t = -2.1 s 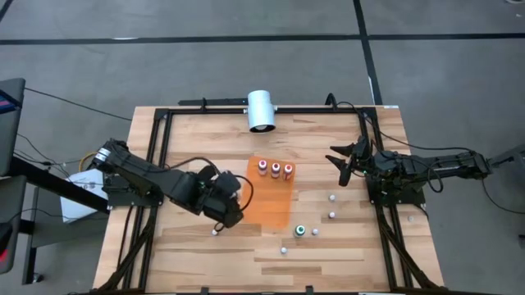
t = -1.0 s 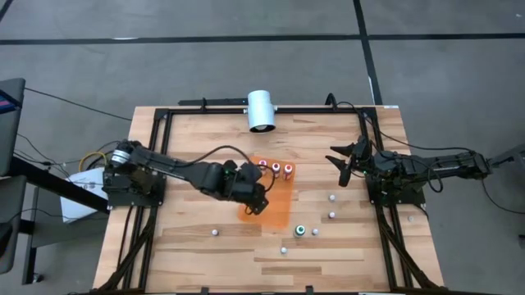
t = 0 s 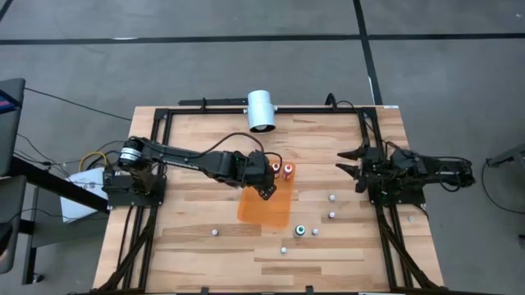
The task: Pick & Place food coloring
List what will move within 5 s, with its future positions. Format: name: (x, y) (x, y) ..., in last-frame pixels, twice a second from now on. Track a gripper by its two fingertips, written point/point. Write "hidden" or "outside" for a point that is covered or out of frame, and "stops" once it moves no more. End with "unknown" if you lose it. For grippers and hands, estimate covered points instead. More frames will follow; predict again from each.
robot's left gripper: (259, 171)/(265, 177) (261, 175)/(267, 181) (258, 176)/(264, 182) (258, 175)/(264, 181) (254, 175)/(261, 181) (253, 174)/(263, 182) (240, 171)/(250, 179) (234, 173)/(244, 181) (217, 163)/(229, 170) (208, 166)/(218, 172) (201, 161)/(209, 167)
robot's right gripper: (336, 164)/(337, 155) (336, 164)/(337, 156) (336, 164)/(337, 156) (336, 163)/(337, 155) (336, 163)/(337, 155) (336, 163)/(337, 155) (336, 163)/(337, 155) (336, 163)/(337, 155) (336, 169)/(336, 161) (326, 177)/(325, 168) (320, 194)/(319, 184)

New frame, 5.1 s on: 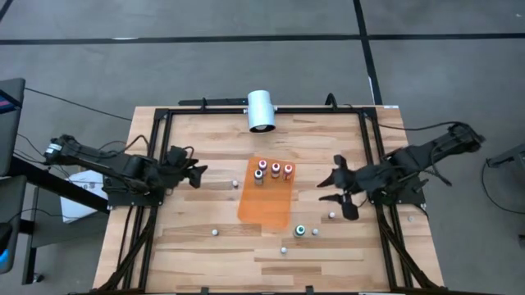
robot's left gripper: (200, 160)/(208, 166) (202, 156)/(208, 164) (194, 151)/(198, 161) (191, 155)/(194, 165) (192, 157)/(194, 168) (192, 157)/(194, 167) (193, 158)/(194, 169) (193, 158)/(194, 169) (193, 158)/(195, 168) (200, 164)/(202, 175) (201, 166)/(202, 176)
robot's right gripper: (319, 198)/(318, 188) (312, 221)/(311, 211) (306, 229)/(307, 219) (302, 233)/(304, 224) (300, 232)/(301, 222) (295, 237)/(297, 228) (295, 235)/(297, 226) stops

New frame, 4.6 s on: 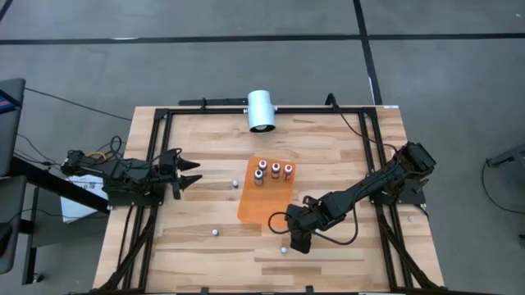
green food coloring bottle: hidden hidden hidden (299, 215) (287, 201) (274, 188) hidden hidden hidden hidden hidden
robot's right gripper: (294, 233)/(296, 224) (294, 232)/(296, 224) (297, 229)/(299, 222) (300, 220)/(303, 213) (286, 204)/(288, 197) (274, 193)/(277, 186) (271, 186)/(274, 179) (272, 187)/(275, 180) (272, 187)/(275, 179) (272, 190)/(276, 179) (276, 187)/(280, 175)

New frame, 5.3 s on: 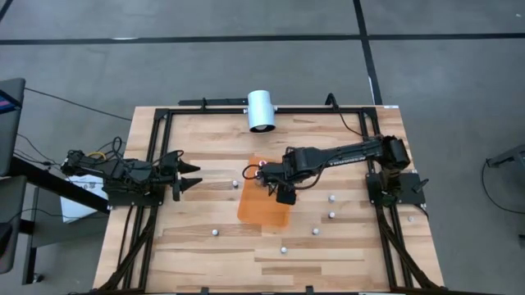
robot's right gripper: (284, 183)/(286, 171) (294, 174)/(298, 161) (314, 187)/(319, 174) (335, 197)/(339, 184) (344, 205)/(347, 192) (341, 202)/(345, 190) (336, 200)/(339, 187) (335, 203)/(338, 190) (339, 200)/(342, 188) (339, 202)/(341, 190) (333, 201)/(335, 190)

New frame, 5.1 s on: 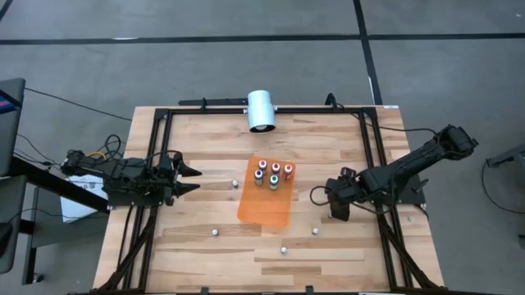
robot's right gripper: (332, 202)/(334, 190) (331, 201)/(333, 192) (332, 202)/(334, 195) (334, 203)/(335, 197) (330, 201)/(332, 195) (330, 200)/(331, 196) (330, 201)/(331, 198) (316, 195)/(317, 192) (321, 189)/(322, 185) (294, 195)/(294, 191) (275, 198)/(275, 194)

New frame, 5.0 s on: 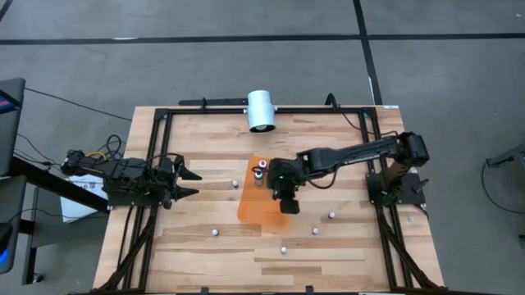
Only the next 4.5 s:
robot's left gripper: (202, 178)/(199, 190) (202, 185)/(198, 196) (201, 188)/(197, 200) (201, 188)/(197, 200) (201, 188)/(197, 200) (201, 188)/(197, 200) (201, 188)/(197, 200) (203, 181)/(201, 192) (206, 182)/(205, 193) (215, 181)/(213, 192)
robot's right gripper: (275, 198)/(275, 194) (265, 205)/(265, 201) (274, 210)/(275, 206) (276, 210)/(277, 206) (275, 209)/(276, 203) (274, 209)/(276, 203) (281, 196)/(283, 190) (294, 205)/(297, 199) (306, 186)/(308, 181) (320, 182)/(319, 176)

